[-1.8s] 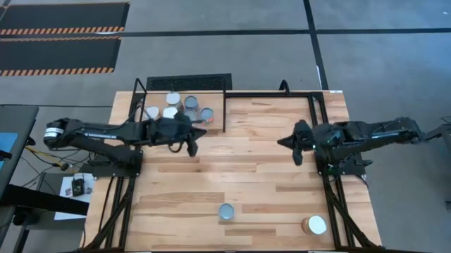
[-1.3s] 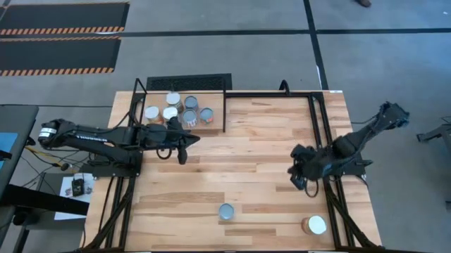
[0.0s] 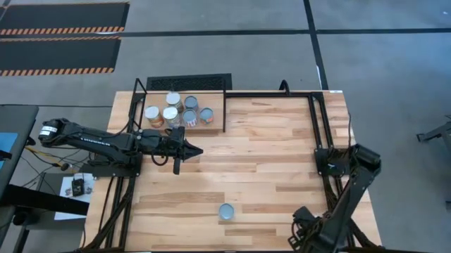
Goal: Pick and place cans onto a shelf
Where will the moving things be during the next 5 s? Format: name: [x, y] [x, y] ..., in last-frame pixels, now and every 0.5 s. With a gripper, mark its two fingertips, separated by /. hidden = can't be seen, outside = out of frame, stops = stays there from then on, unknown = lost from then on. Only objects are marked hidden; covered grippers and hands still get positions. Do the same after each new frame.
red and yellow fruit can: hidden hidden hidden hidden [222, 143] hidden hidden hidden [218, 157] stops
robot's left gripper: [203, 152]/[203, 152] [203, 152]/[203, 152] [202, 151]/[202, 151] [202, 149]/[202, 149] [199, 146]/[199, 146] [197, 145]/[197, 145] [197, 145]/[197, 145] [197, 145]/[197, 145] [197, 146]/[197, 146] [198, 151]/[198, 151] [209, 159]/[209, 160]
robot's right gripper: [307, 232]/[315, 226] [305, 227]/[310, 225] [299, 212]/[299, 212] [268, 168]/[269, 168] [224, 148]/[224, 148] [220, 155]/[220, 155] [219, 157]/[219, 156] [219, 158]/[219, 155] [221, 152]/[221, 151] [230, 148]/[230, 148] [257, 141]/[257, 141]

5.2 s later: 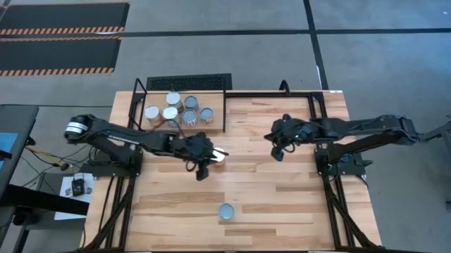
red and yellow fruit can: [218, 157] [218, 157] [218, 157] [216, 155] [214, 153] hidden hidden [152, 107] [160, 133] [170, 148] [175, 151]
red and yellow fruit can: [154, 117] [154, 117] [154, 117] [154, 117] [154, 117] [154, 117] [154, 117] [156, 133] [181, 168] [237, 194] [292, 220]
robot's left gripper: [217, 158]/[218, 161] [217, 156]/[217, 163] [212, 153]/[210, 159] [211, 156]/[209, 159] [211, 157]/[211, 157] [210, 134]/[210, 134] [171, 95]/[171, 95] [155, 93]/[155, 93] [159, 92]/[159, 92] [173, 107]/[173, 108] [191, 136]/[191, 136]
robot's right gripper: [264, 138]/[264, 137] [272, 136]/[272, 135] [271, 136]/[272, 135] [271, 134]/[271, 134] [271, 134]/[271, 134] [271, 134]/[271, 134] [271, 134]/[271, 134] [271, 134]/[271, 133] [271, 134]/[271, 133] [271, 135]/[271, 134] [304, 197]/[306, 194]

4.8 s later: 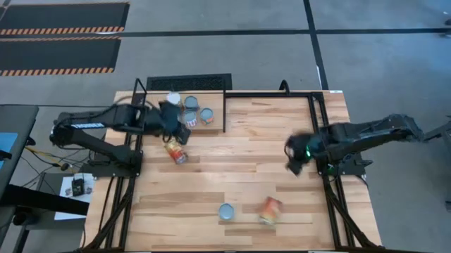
red and yellow fruit can: [175, 151] hidden [192, 144] [191, 142] hidden [188, 141] [190, 146] [205, 160] [224, 176] [243, 188] [260, 195]
red and yellow fruit can: [270, 211] [324, 235] [326, 228] [322, 229] stops
robot's left gripper: [184, 125]/[184, 125] [196, 139]/[196, 139] [197, 143]/[197, 143] [192, 147]/[196, 147] [184, 148]/[195, 142] [182, 144]/[194, 138] [186, 146]/[196, 145] [207, 147]/[213, 150] [212, 159]/[212, 159] [213, 173]/[217, 176] [214, 179]/[215, 179]
robot's right gripper: [284, 167]/[285, 166] [314, 211]/[316, 209] [311, 212]/[313, 209] [287, 182]/[287, 180] [283, 168]/[283, 167] [285, 165]/[285, 165] [285, 165]/[285, 164] [273, 158]/[272, 156] [262, 165]/[262, 162] [257, 176]/[257, 173] [259, 183]/[259, 180]

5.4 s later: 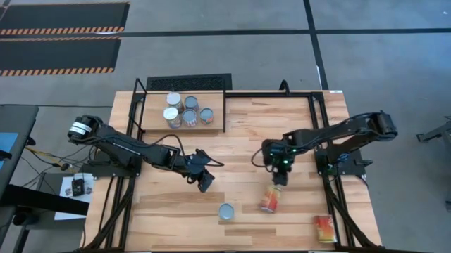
red and yellow fruit can: [271, 200] [285, 206] [291, 208] [298, 211] [304, 213] [295, 210] [292, 209] hidden [255, 160] [249, 152] [242, 145]
robot's left gripper: [214, 178]/[214, 178] [215, 176]/[215, 176] [214, 174]/[214, 174] [215, 173]/[215, 173] [214, 168]/[214, 168] [213, 167]/[213, 167] [213, 167]/[213, 167] [212, 158]/[212, 158] [210, 142]/[210, 143] [227, 134]/[226, 141] [233, 137]/[232, 144]
robot's right gripper: [273, 185]/[275, 180] [283, 193]/[282, 187] [289, 198]/[290, 193] [300, 200]/[301, 200] [300, 215]/[314, 215] [289, 205]/[306, 207] [283, 203]/[300, 205] [275, 185]/[287, 183] [252, 165]/[255, 154] [240, 149]/[241, 137] [239, 149]/[239, 136]

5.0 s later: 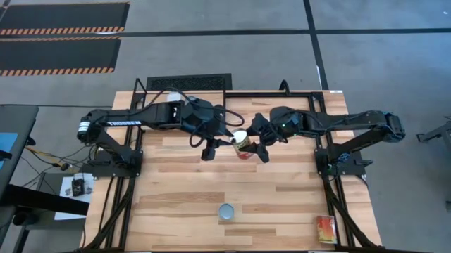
red and yellow fruit can: [242, 145] [242, 145] [243, 134] [242, 132] [240, 134] [241, 134] [241, 134] [240, 134] [233, 129] [208, 114] [175, 100]
robot's left gripper: [233, 137]/[232, 144] [232, 141]/[232, 142] [229, 132]/[229, 132] [228, 132]/[228, 132] [228, 132]/[228, 132] [228, 129]/[228, 133] [229, 133]/[229, 135] [229, 134]/[229, 134] [224, 129]/[224, 129] [204, 111]/[204, 111] [172, 95]/[172, 95]
robot's right gripper: [239, 149]/[239, 136] [238, 149]/[238, 135] [238, 146]/[239, 129] stops

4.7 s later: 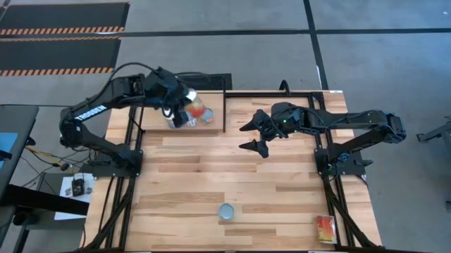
red and yellow fruit can: [194, 105] [162, 98] [155, 98] [154, 98] [153, 98] [158, 101] stops
robot's left gripper: [192, 103]/[192, 103] [161, 90]/[161, 90] [156, 90]/[156, 90] [153, 92]/[153, 92] [155, 92]/[155, 92] [160, 94]/[160, 94] [159, 95]/[159, 95] [157, 100]/[157, 100] stops

